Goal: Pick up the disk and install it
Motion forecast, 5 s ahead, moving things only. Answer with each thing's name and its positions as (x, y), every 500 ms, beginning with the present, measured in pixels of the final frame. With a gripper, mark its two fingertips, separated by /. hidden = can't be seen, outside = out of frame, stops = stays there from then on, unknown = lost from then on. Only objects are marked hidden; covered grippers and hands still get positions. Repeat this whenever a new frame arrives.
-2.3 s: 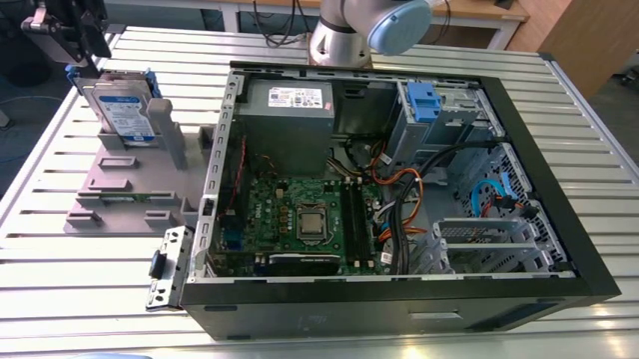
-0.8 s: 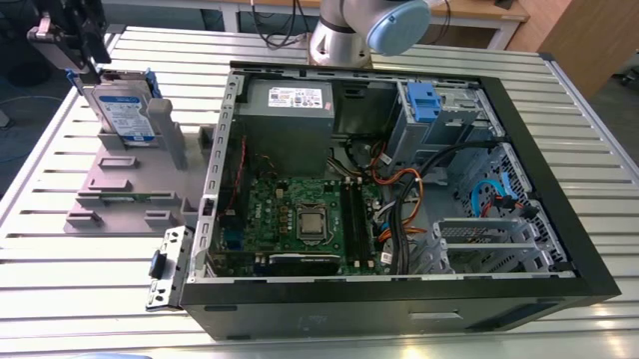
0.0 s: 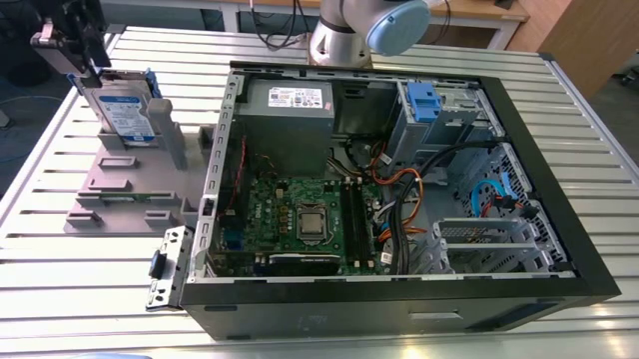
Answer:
gripper: (107, 71)/(98, 90) (108, 74)/(99, 93) (109, 77)/(101, 96) (110, 80)/(102, 99) (112, 83)/(104, 102) (113, 86)/(106, 105) (114, 88)/(107, 107) stops

